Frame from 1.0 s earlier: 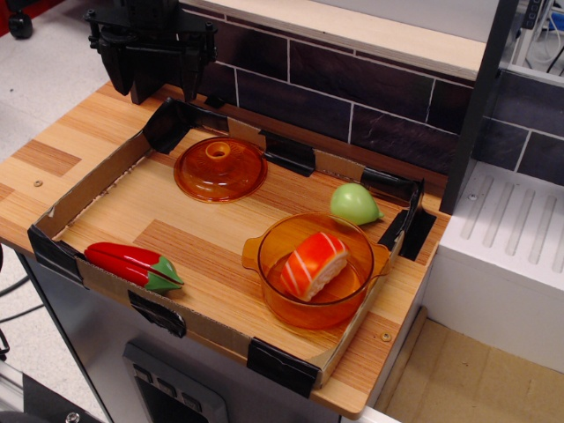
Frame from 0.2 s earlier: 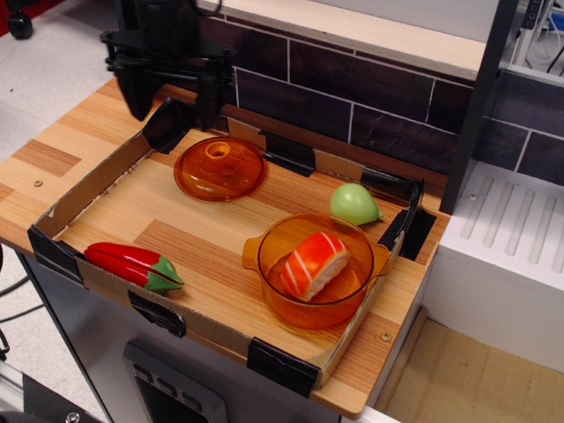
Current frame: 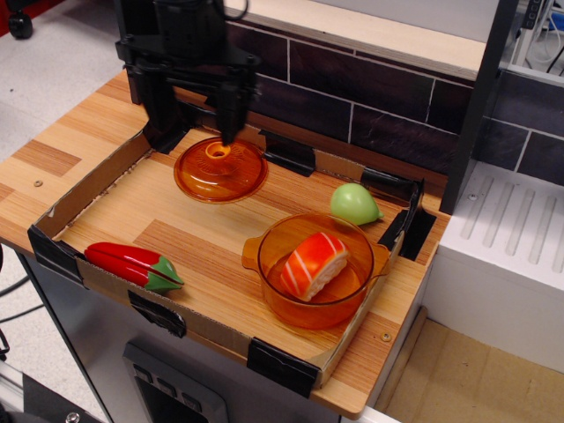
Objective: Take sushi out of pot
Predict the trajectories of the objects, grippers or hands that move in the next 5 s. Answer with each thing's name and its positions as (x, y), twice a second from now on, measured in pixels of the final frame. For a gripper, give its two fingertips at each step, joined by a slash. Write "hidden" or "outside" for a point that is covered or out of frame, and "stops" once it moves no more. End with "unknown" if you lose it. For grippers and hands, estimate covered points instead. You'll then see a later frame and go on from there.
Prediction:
salmon sushi piece: (314, 266) (314, 266) (314, 266) (314, 266) (312, 266) (309, 264) (311, 263) (293, 227) (261, 168) (223, 180) (210, 204)
black robot gripper: (160, 132)/(227, 145) (210, 182)/(275, 210) (252, 208)/(315, 242) (266, 227)/(329, 261) (271, 240)/(334, 274) (271, 255)/(330, 287) (279, 264)/(324, 289) (264, 231)/(304, 251) (232, 174)/(274, 191) (188, 184)/(230, 202) (174, 206)/(217, 227)

